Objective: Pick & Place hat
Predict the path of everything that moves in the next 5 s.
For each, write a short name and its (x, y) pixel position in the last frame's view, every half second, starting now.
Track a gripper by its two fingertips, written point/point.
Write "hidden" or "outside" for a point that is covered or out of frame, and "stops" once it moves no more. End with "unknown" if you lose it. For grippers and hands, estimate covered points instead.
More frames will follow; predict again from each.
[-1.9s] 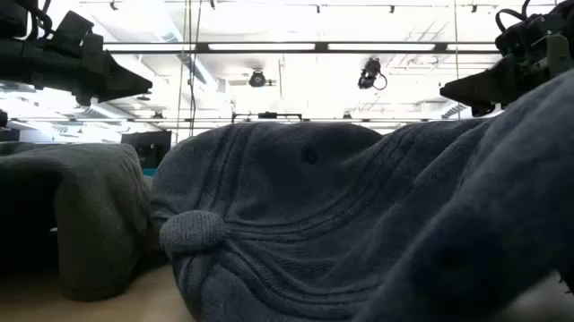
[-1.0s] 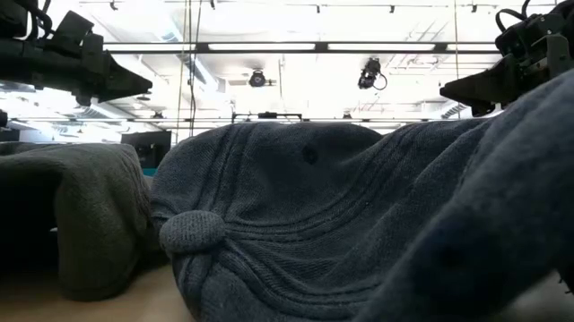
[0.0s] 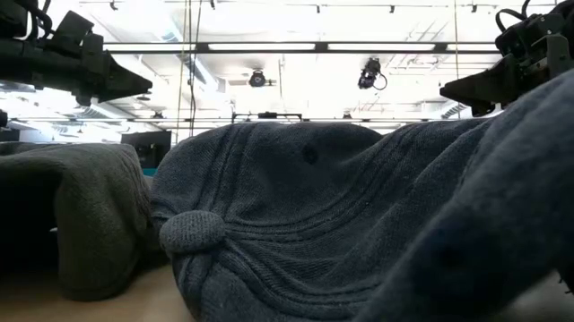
olive green cap: (190, 215) (190, 215) (190, 215) (190, 215) (190, 215) (190, 215) (190, 215) (190, 215) (190, 215) (190, 215) (213, 161)
robot's left gripper: (147, 88)/(151, 84) (147, 88)/(151, 84) (147, 88)/(151, 84) (147, 88)/(151, 84) (147, 88)/(151, 83) (158, 39)/(156, 31) (181, 65)/(175, 63) (207, 135)/(196, 137) (215, 173)/(205, 176) (203, 181)/(198, 182) (222, 141)/(222, 141)
robot's right gripper: (444, 90)/(440, 93) (444, 90)/(440, 93) (444, 90)/(440, 93) (444, 90)/(440, 93) (444, 89)/(440, 93) (444, 89)/(440, 94) (444, 88)/(440, 94) (441, 91)/(438, 98) (443, 92)/(436, 105) stops

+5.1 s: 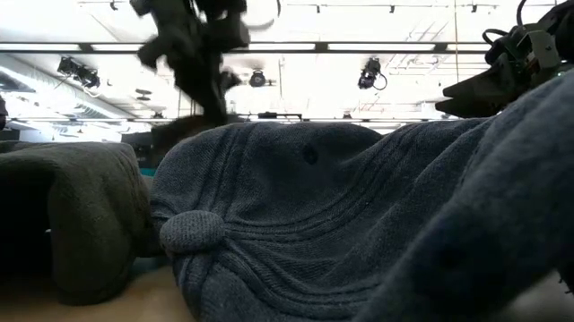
olive green cap: (218, 150) (177, 92) (141, 122) (128, 138) (115, 155) (112, 177) (113, 176) stops
robot's left gripper: (224, 118)/(224, 118) (187, 73)/(187, 73) (155, 99)/(155, 99) (133, 138)/(133, 138) (129, 142)/(129, 142) (143, 158)/(138, 159) (150, 154)/(138, 158) (186, 116)/(179, 121) (205, 82)/(202, 82) (212, 77)/(210, 77) (213, 77)/(210, 77)
robot's right gripper: (442, 95)/(435, 108) (442, 95)/(435, 109) (442, 99)/(435, 113) (441, 100)/(435, 113) (442, 100)/(435, 113) (442, 100)/(435, 113) (442, 100)/(435, 112) (449, 55)/(440, 72) (447, 40)/(435, 61) (569, 81)/(548, 106) outside

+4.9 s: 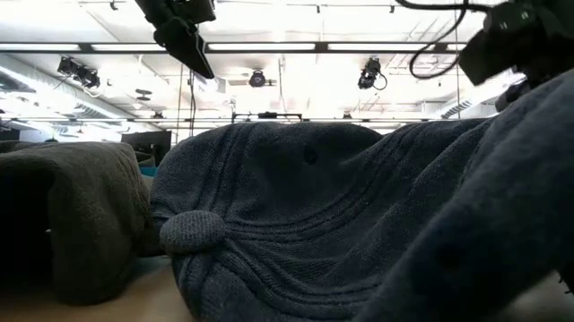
olive green cap: hidden hidden (453, 148) (339, 102) (264, 112) (251, 101) (248, 103) (228, 104) (182, 104) (171, 117) (170, 132)
robot's left gripper: (213, 77)/(210, 77) (212, 77)/(210, 77) (215, 74)/(215, 69) (230, 35)/(226, 18) (251, 13)/outside (264, 66)/(263, 58) (240, 90)/(240, 87) (231, 91)/(230, 91) (190, 69)/(188, 69) (167, 84)/(164, 84) (175, 110)/(173, 109)
robot's right gripper: outside outside (547, 161)/(547, 161) (333, 92)/(334, 92) (287, 126)/(287, 126) (274, 109)/(274, 109) (268, 103)/(269, 103) (264, 99)/(268, 102) (280, 114)/(286, 119) (283, 117)/(290, 121) (294, 124)/(299, 128)

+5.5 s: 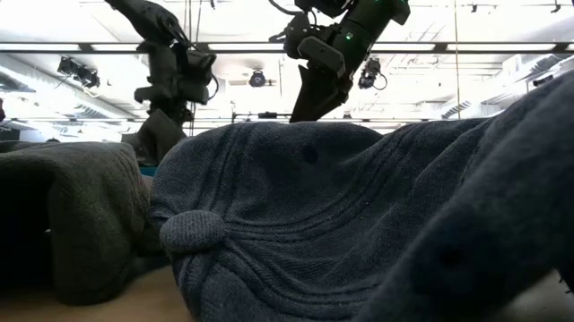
olive green cap: (65, 217) (65, 217) (65, 217) (65, 217) (65, 217) (65, 217) (65, 217) (65, 217) (61, 209) (83, 107) (133, 75)
robot's left gripper: (175, 147)/(171, 146) (160, 149)/(155, 149) (151, 129)/(146, 130) (171, 55)/(166, 46) (140, 67)/(129, 55) (119, 90)/(99, 75) (66, 156)/(16, 141) (35, 158)/outside (23, 185)/outside (80, 98)/(80, 98) (132, 58)/(132, 57)
robot's right gripper: (294, 124)/(299, 128) (296, 126)/(301, 129) (297, 126)/(302, 129) (307, 132)/(313, 135) (335, 142)/(340, 145) (333, 141)/(339, 144) (330, 140)/(336, 143) (321, 136)/(328, 140) (310, 130)/(318, 136) (306, 128)/(314, 134) (303, 127)/(311, 132)

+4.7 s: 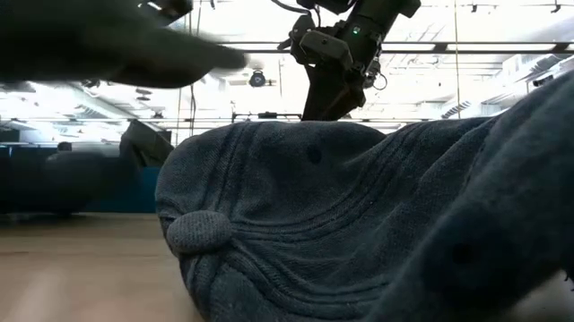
olive green cap: (115, 173) (115, 173) (115, 173) (115, 173) (122, 175) (125, 176) stops
olive green cap: (99, 43) (155, 97) (134, 122) (117, 140) (132, 145) (138, 146) stops
blue denim cap: (381, 213) (381, 213) (381, 213) (381, 213) (381, 213) (381, 213) (381, 213) (381, 213) (381, 213) (377, 225) (389, 204)
robot's left gripper: (118, 42)/(118, 42) (156, 72)/(156, 72) (146, 101)/(146, 101) (138, 137)/(137, 137) (157, 143)/(156, 142) (167, 144)/(161, 143) (175, 126)/(167, 125) (188, 60)/(184, 55) (183, 39)/(180, 31) (170, 81)/(166, 77) (176, 79)/(173, 74)
robot's right gripper: (306, 128)/(314, 134) (303, 126)/(311, 132) (302, 126)/(310, 131) (299, 124)/(307, 130) (297, 122)/(304, 128) (297, 122)/(304, 128) (297, 122)/(304, 128) (303, 115)/(307, 124) (333, 76)/(335, 103) (370, 176)/(364, 192) (392, 195)/(390, 197)

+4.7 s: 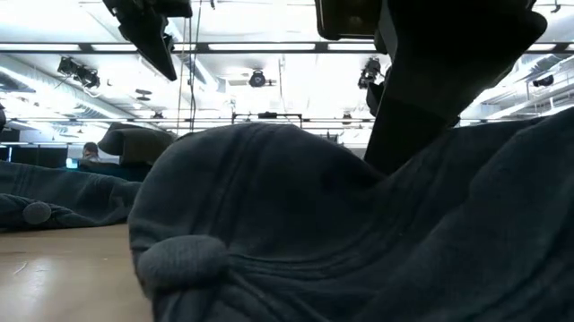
blue denim cap: (375, 233) (399, 185) (462, 65) (457, 117) (447, 155) (425, 142) (438, 170) (444, 192) (448, 195) stops
orange plastic bin: hidden hidden (460, 194) (458, 194) (453, 194) (445, 194) stops
robot's left gripper: (175, 79)/(172, 74) (176, 80)/(173, 76) (176, 80)/(173, 76) (176, 80)/(173, 76) (176, 80)/(173, 76) (177, 79)/(174, 75) (177, 79)/(174, 75) (177, 79)/(175, 75) (168, 69)/(163, 60) (80, 101)/(75, 88) (19, 165)/(19, 159)
robot's right gripper: (382, 185)/(374, 197) (386, 162)/(386, 164) (445, 60)/(445, 60) (450, 101)/(450, 101) (438, 149)/(438, 149) (414, 118)/(414, 118) (432, 161)/(432, 161) (430, 176)/(433, 173) (396, 125)/(404, 125) (367, 79)/(373, 85) (368, 76)/(374, 82)

